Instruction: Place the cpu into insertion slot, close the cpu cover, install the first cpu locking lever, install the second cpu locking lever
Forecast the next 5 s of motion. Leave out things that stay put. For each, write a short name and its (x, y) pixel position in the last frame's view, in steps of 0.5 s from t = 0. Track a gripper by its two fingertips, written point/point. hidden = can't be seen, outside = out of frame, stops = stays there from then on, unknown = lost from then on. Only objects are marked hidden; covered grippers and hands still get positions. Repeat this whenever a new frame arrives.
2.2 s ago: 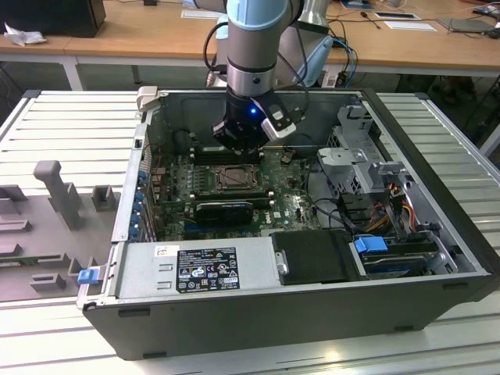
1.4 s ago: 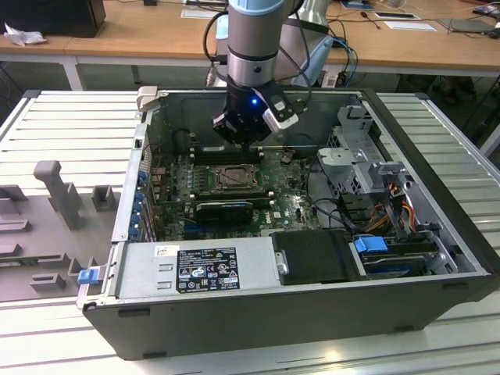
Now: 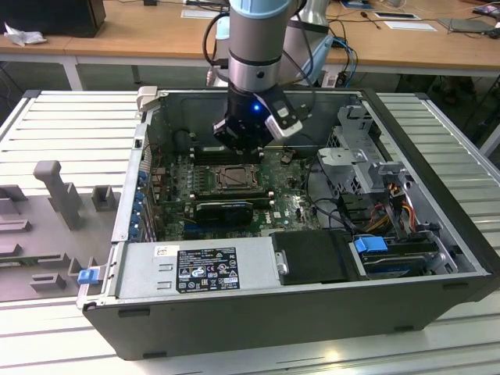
metal CPU locking lever: (235, 180) (235, 180) (235, 180) (235, 180) (235, 182) (234, 185) (234, 187) stops
gripper: (245, 163)/(245, 163) (246, 164)/(246, 164) (246, 172)/(245, 172) (245, 177)/(245, 177) (243, 181)/(243, 181) (228, 184)/(228, 184) (225, 188)/(225, 188) (222, 190)/(221, 190) (220, 191)/(219, 191) (217, 191)/(217, 191) (216, 190)/(216, 190)

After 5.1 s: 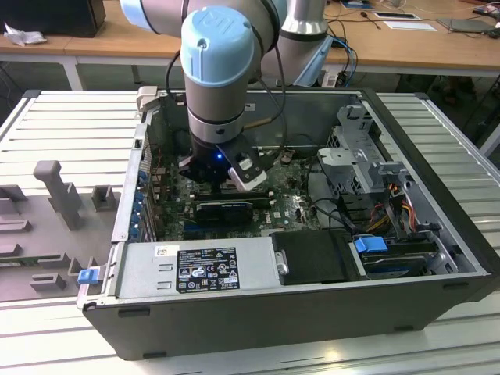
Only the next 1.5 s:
gripper: (216, 190)/(216, 190) (216, 190)/(215, 190) (216, 184)/(215, 184) (216, 179)/(215, 180)

